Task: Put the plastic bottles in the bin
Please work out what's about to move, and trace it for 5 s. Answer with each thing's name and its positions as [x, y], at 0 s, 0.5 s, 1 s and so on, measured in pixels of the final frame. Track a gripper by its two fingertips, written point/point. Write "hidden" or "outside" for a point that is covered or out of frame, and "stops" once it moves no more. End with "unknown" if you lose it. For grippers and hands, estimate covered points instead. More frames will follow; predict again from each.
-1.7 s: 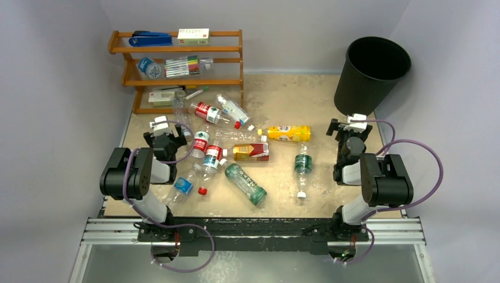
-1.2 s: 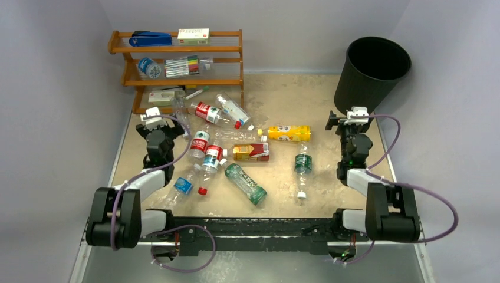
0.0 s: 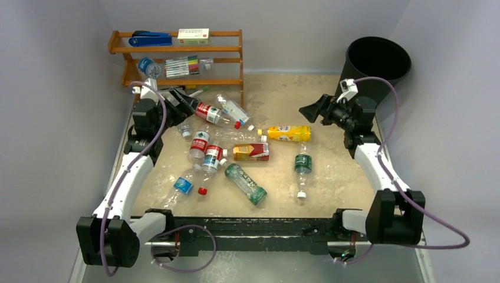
yellow bottle: [287, 134] [287, 134] [287, 134] [286, 133] [284, 131] [291, 114] [309, 71] [343, 37] [377, 37] [371, 55] hidden
clear bottle with dark green label: [302, 170] [302, 170] [302, 170] [302, 172] [299, 178] [298, 181] stops
robot's left gripper: [184, 109]/[199, 99] [196, 123]/[210, 112] [201, 128]/[215, 118] stops
robot's right gripper: [300, 109]/[315, 109] [262, 118]/[280, 112] [273, 133]/[292, 125] [273, 133]/[292, 125] [274, 136]/[287, 130] [280, 122]/[292, 118] [302, 69]/[316, 68] [336, 31]/[352, 33] [375, 25]/[389, 31] [372, 33]/[389, 42] [358, 32]/[381, 41]

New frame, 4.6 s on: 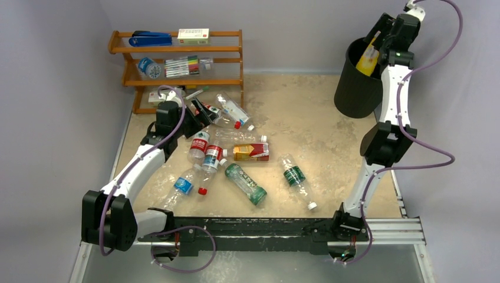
yellow bottle: [370, 58] hidden hidden hidden [358, 68] [364, 71] stops
amber bottle with red and gold label: [248, 152] [248, 152] [248, 152] [248, 152] [248, 152] [248, 152] [247, 152] [250, 152] [254, 149] [266, 132] [304, 86]
robot's right gripper: [371, 33]/[389, 43] [350, 32]/[373, 40] [301, 73]/[325, 74] [270, 128]/[290, 123] [247, 155]/[263, 143] [249, 155]/[264, 140] [247, 159]/[260, 144] [249, 156]/[257, 147] [252, 153]/[261, 144] [262, 135]/[274, 128] [299, 88]/[314, 86]

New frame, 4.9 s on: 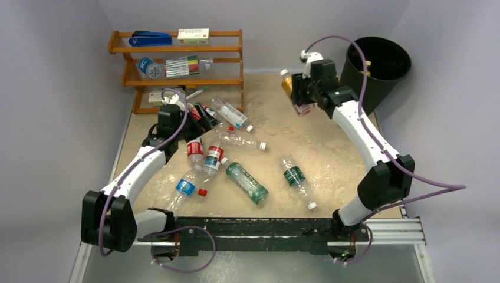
amber bottle with red and gold label: [297, 94] [333, 57] [359, 48] [373, 49] [367, 63] [365, 66] [363, 69] stops
robot's right gripper: [292, 97]/[306, 94] [330, 59]/[345, 60] [377, 36]/[392, 41] [371, 42]/[385, 49] [367, 44]/[384, 52] [336, 52]/[355, 56] [285, 95]/[305, 93] [252, 143]/[269, 134] [233, 181]/[247, 167] [237, 187]/[251, 175] [240, 185]/[250, 178]

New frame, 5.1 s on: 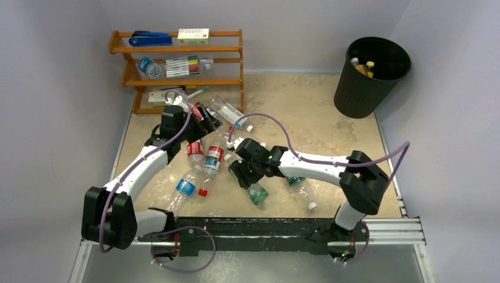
green tea bottle: [247, 181] [270, 151] [301, 116] [331, 79] [361, 56] [382, 35] [386, 37] [379, 60] stops
robot's left gripper: [205, 132]/[221, 123] [206, 132]/[222, 124] [209, 132]/[225, 124] [210, 132]/[225, 123] [209, 133]/[225, 125] [209, 133]/[225, 125] [209, 135]/[225, 126] [209, 134]/[225, 125] [209, 133]/[225, 125] [214, 131]/[229, 123] [215, 130]/[230, 123]
robot's right gripper: [242, 184]/[251, 176] [260, 161]/[270, 155] [288, 137]/[301, 134] [325, 82]/[338, 82] [356, 56]/[370, 60] [377, 28]/[391, 34] [380, 29]/[396, 37] [376, 33]/[399, 43] [330, 70]/[354, 73] [300, 122]/[323, 124] [288, 150]/[310, 153]

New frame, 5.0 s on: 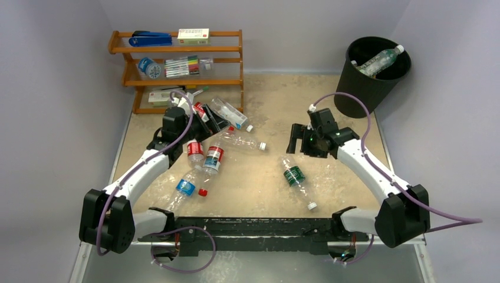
clear bottle with dark green label: [298, 181] [298, 182] [284, 187] [279, 172] [284, 137] [309, 92] [339, 56] [366, 43] [375, 42] [375, 45] [378, 45]
robot's left gripper: [215, 130]/[230, 123] [215, 131]/[230, 123] [215, 131]/[229, 123] [213, 133]/[227, 125] [208, 139]/[224, 131] [204, 134]/[221, 125] [201, 135]/[219, 126] [205, 136]/[223, 127] [209, 135]/[226, 127] stops
robot's right gripper: [287, 151]/[309, 154] [280, 168]/[301, 171] [278, 177]/[295, 179] [273, 162]/[285, 163] [276, 127]/[288, 128] [306, 76]/[317, 79] [344, 33]/[356, 37] [374, 24]/[388, 30] [398, 14]/[412, 23] [382, 22]/[403, 34] [339, 29]/[361, 33]

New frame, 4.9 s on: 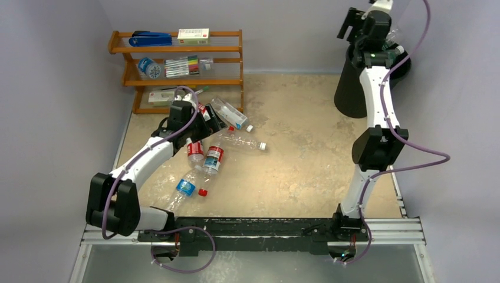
amber bottle with red and gold label: hidden hidden [366, 75] hidden hidden hidden [364, 57] hidden hidden hidden hidden
green tea bottle: [380, 61] [380, 61] [372, 59] [343, 57] [376, 47] [390, 50] [385, 50] [390, 49] [397, 51] [398, 55] [383, 56]
clear bottle with dark green label: [378, 45] [380, 45] [367, 44] [335, 48] [364, 39] [376, 42] [377, 49] hidden hidden hidden hidden
black bin: [370, 75] [370, 75] [363, 74] [345, 65] [369, 64] [373, 66] [373, 66] [373, 66] [376, 69] [377, 73] [363, 74]
robot's right gripper: [346, 26]/[368, 31] [340, 51]/[359, 54] [331, 57]/[336, 57] [318, 50]/[323, 49] [327, 59]/[336, 59] [334, 59]/[345, 60] [364, 35]/[377, 38] [352, 51]/[363, 54] [352, 51]/[359, 53] [355, 51]/[356, 51] [343, 54]/[344, 54]

